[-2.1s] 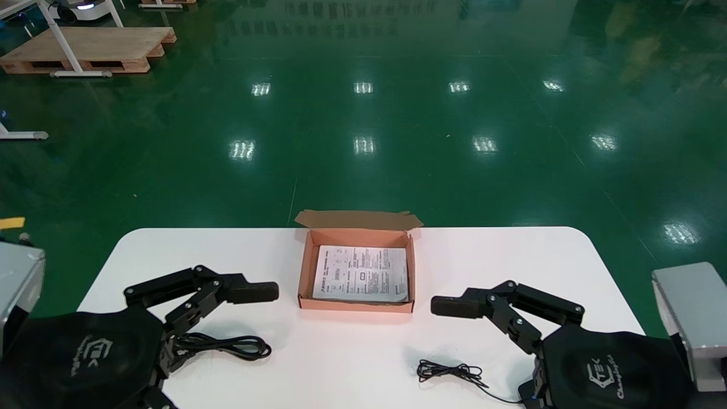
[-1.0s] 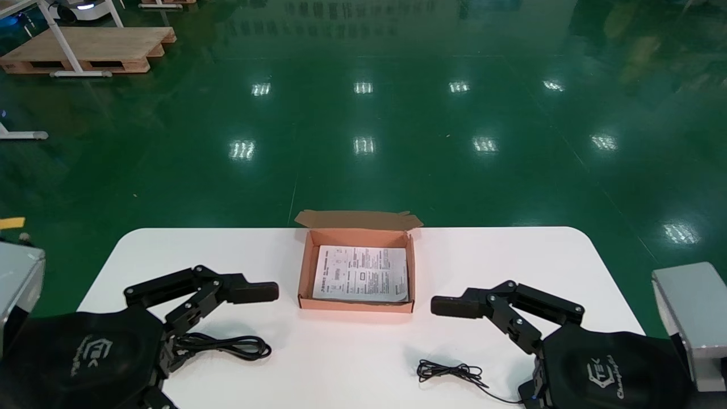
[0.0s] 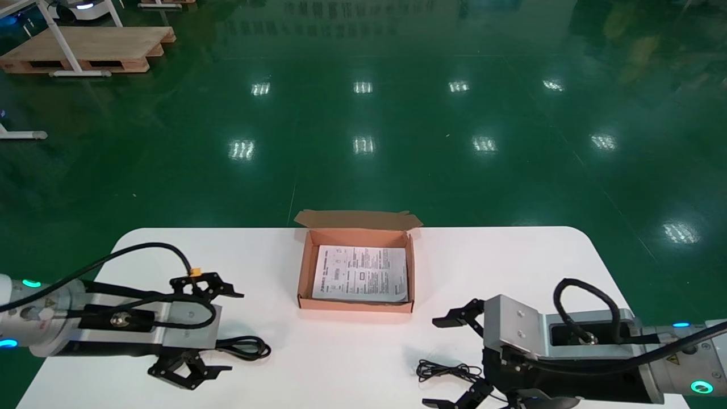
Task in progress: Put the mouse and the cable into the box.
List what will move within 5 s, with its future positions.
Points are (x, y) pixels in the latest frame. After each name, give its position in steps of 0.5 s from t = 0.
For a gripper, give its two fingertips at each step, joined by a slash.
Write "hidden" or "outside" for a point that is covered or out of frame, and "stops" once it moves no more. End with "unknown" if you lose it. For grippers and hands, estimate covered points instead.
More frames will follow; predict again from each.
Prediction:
robot's left gripper: (224, 362)/(237, 307) (223, 358)/(232, 311) (221, 363)/(229, 318) (217, 368)/(227, 324) (217, 369)/(226, 325) (217, 369)/(226, 325) (217, 369)/(226, 325) (218, 367)/(227, 327) (221, 360)/(227, 334) (224, 352)/(226, 342) (225, 350)/(226, 344)
robot's right gripper: (435, 395)/(441, 334) (441, 403)/(448, 343) outside/(448, 355) outside/(449, 359) (442, 405)/(445, 353) (447, 398)/(449, 351) (453, 403)/(455, 356) (452, 401)/(454, 358) (450, 393)/(451, 364) (449, 383)/(449, 373) (449, 380)/(449, 376)

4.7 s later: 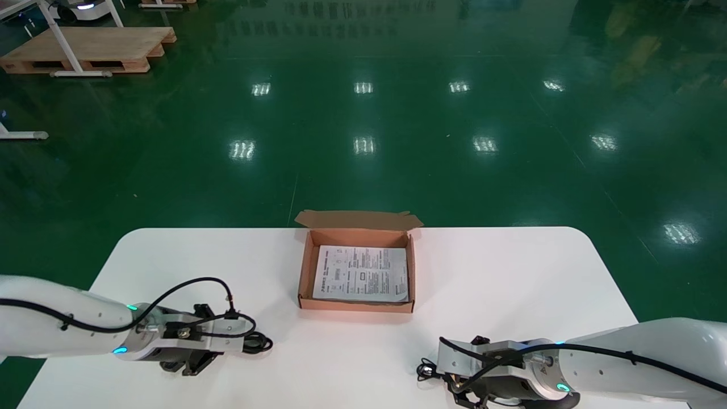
black power cable: (220, 343) (220, 343) (300, 280) (356, 235) (352, 239) (373, 241) (368, 248) (363, 255) (360, 263) (367, 278) (371, 284)
black wired mouse: (549, 396) (549, 396) (532, 250) (515, 169) (500, 249) (508, 248) (532, 237) (556, 227) (574, 219) (571, 222) (500, 239)
robot's left gripper: (225, 351)/(226, 344) (225, 344)/(227, 339) (288, 273)/(288, 268) (352, 244)/(352, 238) (359, 232)/(359, 227) (370, 240)/(371, 236) (360, 248)/(361, 244) (359, 253)/(360, 249) (357, 256)/(359, 245) (336, 260)/(337, 234) (254, 227)/(244, 193)
robot's right gripper: (449, 381)/(449, 375) (452, 371)/(452, 367) (502, 242)/(504, 238) (534, 149)/(536, 145) (531, 158)/(533, 154) (531, 157)/(533, 154) (531, 157)/(533, 154) (531, 157)/(533, 153) (531, 158)/(533, 154) (531, 158)/(533, 154) (494, 173)/(496, 169)

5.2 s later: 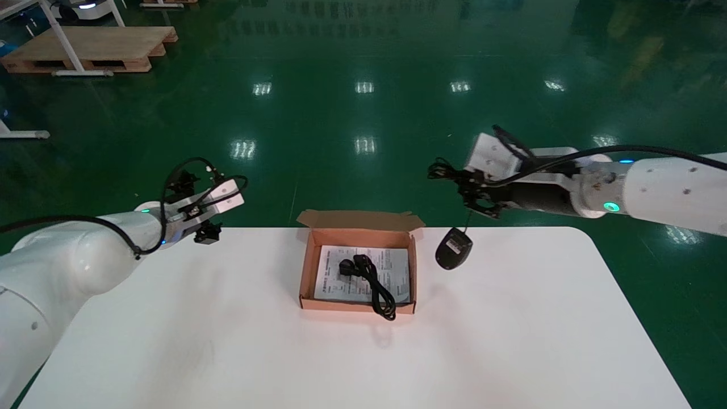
black wired mouse: (453, 249) (354, 236) (353, 270) (351, 285) (346, 287) stops
robot's left gripper: (232, 223)/(219, 188) (228, 223)/(214, 188) (228, 223)/(214, 188) (227, 223)/(214, 188) (230, 239)/(216, 204) (262, 306)/(241, 275) (302, 333)/(280, 303) (314, 334)/(296, 291) (269, 399)/(270, 302) outside/(259, 315) outside/(263, 310)
robot's right gripper: (454, 177)/(456, 173) (355, 197)/(356, 192) (350, 235)/(351, 231) (378, 234)/(379, 230) (377, 241)/(380, 229) (375, 268)/(387, 240) (380, 290)/(401, 248) (398, 324)/(418, 266) outside/(441, 316) outside/(447, 329) outside/(445, 324)

